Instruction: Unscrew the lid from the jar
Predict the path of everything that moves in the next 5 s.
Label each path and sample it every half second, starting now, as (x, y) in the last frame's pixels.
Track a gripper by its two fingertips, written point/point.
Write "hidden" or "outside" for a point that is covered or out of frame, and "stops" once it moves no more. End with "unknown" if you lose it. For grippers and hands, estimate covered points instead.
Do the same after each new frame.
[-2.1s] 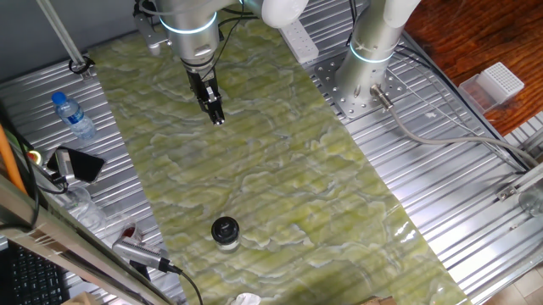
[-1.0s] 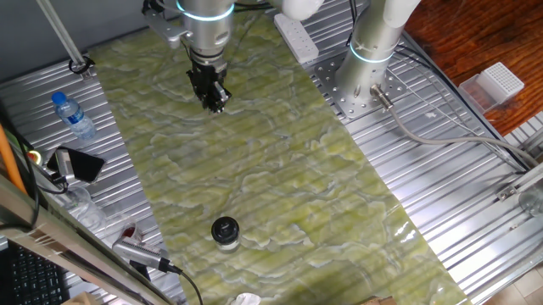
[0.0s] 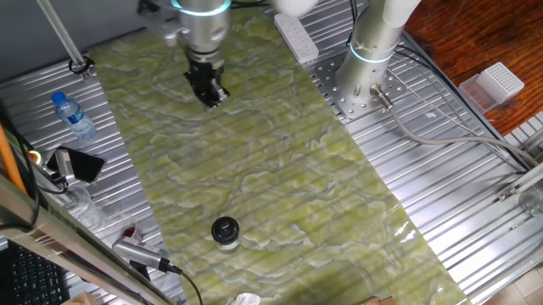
gripper: (208, 110)/(208, 110) (191, 121)/(191, 121) (196, 128)/(196, 128) (196, 129)/(196, 129) (195, 130)/(195, 130) (195, 129)/(195, 129) (195, 130)/(195, 130) (199, 131)/(198, 130) (219, 151)/(209, 139) (228, 170)/(211, 149) (229, 182)/(210, 160)

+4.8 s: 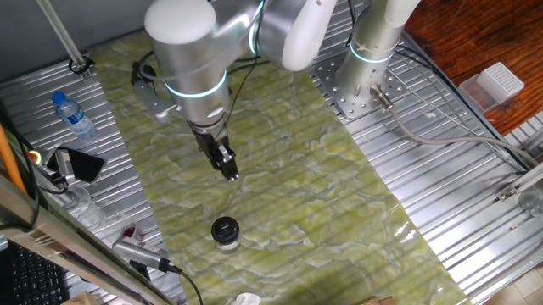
gripper: (229, 178)/(211, 156) (229, 188)/(209, 166) (230, 199)/(210, 176) (232, 209)/(211, 185) (229, 217)/(205, 186) (227, 215)/(207, 189) (230, 216)/(204, 185) (231, 217)/(203, 188) (231, 227)/(205, 195) (230, 228)/(211, 202) (234, 239)/(211, 206)

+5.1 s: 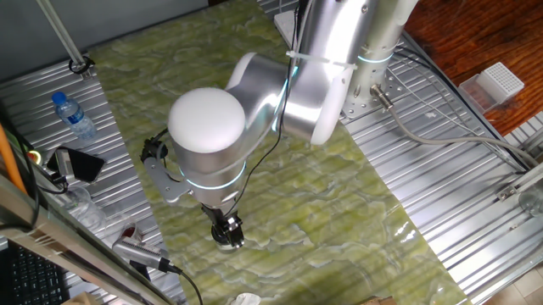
gripper: (234, 240)/(210, 207) (232, 239)/(214, 212) (236, 243)/(213, 210) (234, 243)/(216, 216) (234, 244)/(217, 217) (234, 244)/(217, 217) (232, 241)/(219, 220) (231, 242)/(220, 220) (233, 241)/(218, 220) (235, 238)/(216, 222) (237, 235)/(214, 224)

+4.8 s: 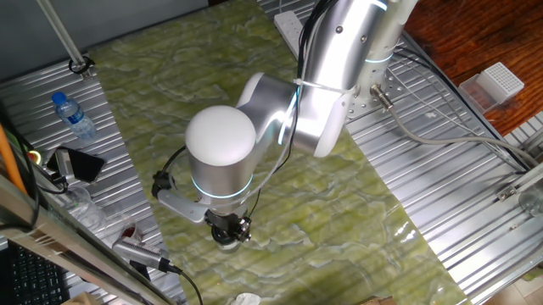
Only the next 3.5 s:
gripper: (236, 236)/(214, 223) (237, 234)/(213, 226) (237, 230)/(211, 226) (237, 230)/(211, 226) (243, 229)/(204, 222) (240, 229)/(207, 216) (232, 226)/(212, 213) (230, 207)/(223, 202)

